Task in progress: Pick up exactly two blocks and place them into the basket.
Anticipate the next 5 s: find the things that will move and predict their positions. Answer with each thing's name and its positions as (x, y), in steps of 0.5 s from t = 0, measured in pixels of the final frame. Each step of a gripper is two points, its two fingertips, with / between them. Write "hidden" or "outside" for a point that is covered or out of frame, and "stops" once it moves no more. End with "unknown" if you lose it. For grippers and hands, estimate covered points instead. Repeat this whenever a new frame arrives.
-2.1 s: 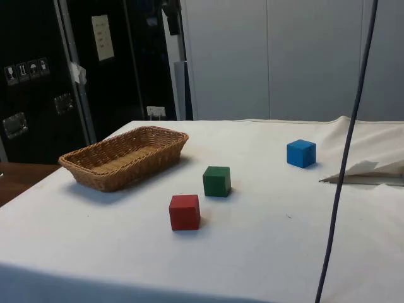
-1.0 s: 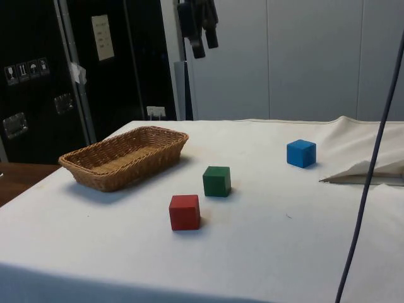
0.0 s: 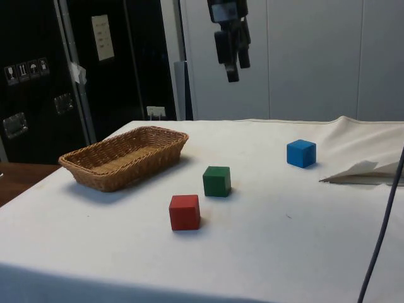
black robot gripper: (234, 80)/(245, 66) (246, 93)/(257, 80) (259, 105)/(270, 94) (274, 116)/(283, 107) (290, 129)/(298, 120) (300, 129)/(306, 119) (303, 138)/(309, 126) (303, 145)/(310, 132) (299, 150)/(308, 135) (297, 152)/(307, 136) (297, 155)/(307, 138)

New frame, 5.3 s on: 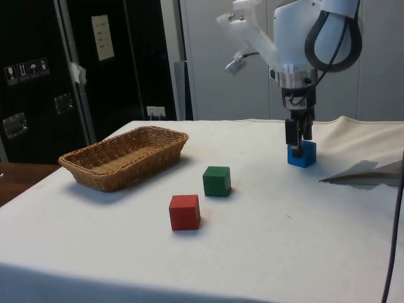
blue cube: (302, 153) (302, 152) (295, 149) (276, 133) (258, 114) (243, 104) (225, 102) (206, 102) (185, 103) (166, 107) (148, 124)
black robot gripper: (297, 156)/(307, 139) (298, 156)/(306, 142) (292, 153)/(299, 141) (273, 137)/(280, 126) (254, 118)/(262, 107) (240, 107)/(247, 97) (222, 105)/(229, 95) (203, 105)/(210, 95) (181, 107)/(189, 97) (161, 110)/(170, 100) (143, 128)/(152, 117)

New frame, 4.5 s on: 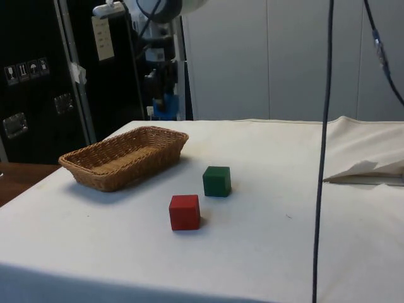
blue cube: (166, 107) (148, 124) (143, 136) (138, 148) stops
black robot gripper: (161, 110)/(170, 100) (143, 128)/(152, 117) (137, 136)/(148, 124) (131, 145)/(145, 132) (130, 143)/(145, 129) (136, 123)/(150, 110) (145, 104)/(158, 93) (160, 106)/(173, 94) (176, 107)/(188, 96) (191, 123)/(202, 110) (202, 147)/(213, 132)

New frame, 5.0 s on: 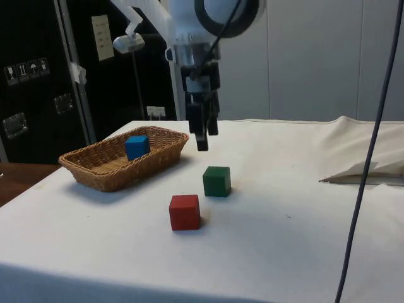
green cube: (217, 181) (217, 181) (217, 181) (217, 181) (217, 181) (214, 175) (206, 160) (185, 139) (165, 128) (145, 130) (126, 138)
black robot gripper: (203, 149)/(213, 134) (205, 165)/(215, 147) (207, 179)/(218, 160) (209, 184)/(219, 164) (211, 186)/(218, 169) (209, 183)/(216, 167) (201, 170)/(209, 154) (180, 147)/(189, 132) (160, 135)/(169, 121) (138, 138)/(148, 124) (119, 147)/(130, 133)

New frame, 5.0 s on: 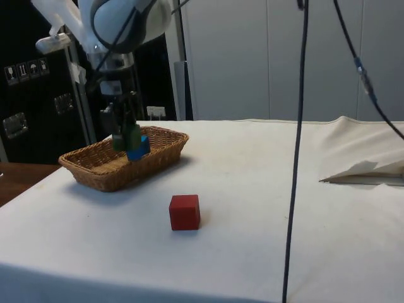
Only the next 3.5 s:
green cube: (126, 138) (122, 149) (118, 158) (119, 160) stops
black robot gripper: (119, 146)/(131, 132) (115, 157)/(126, 142) (111, 165)/(123, 149) (109, 157)/(124, 141) (108, 149)/(125, 133) (115, 139)/(132, 123) (127, 126)/(143, 112) (137, 116)/(152, 103)

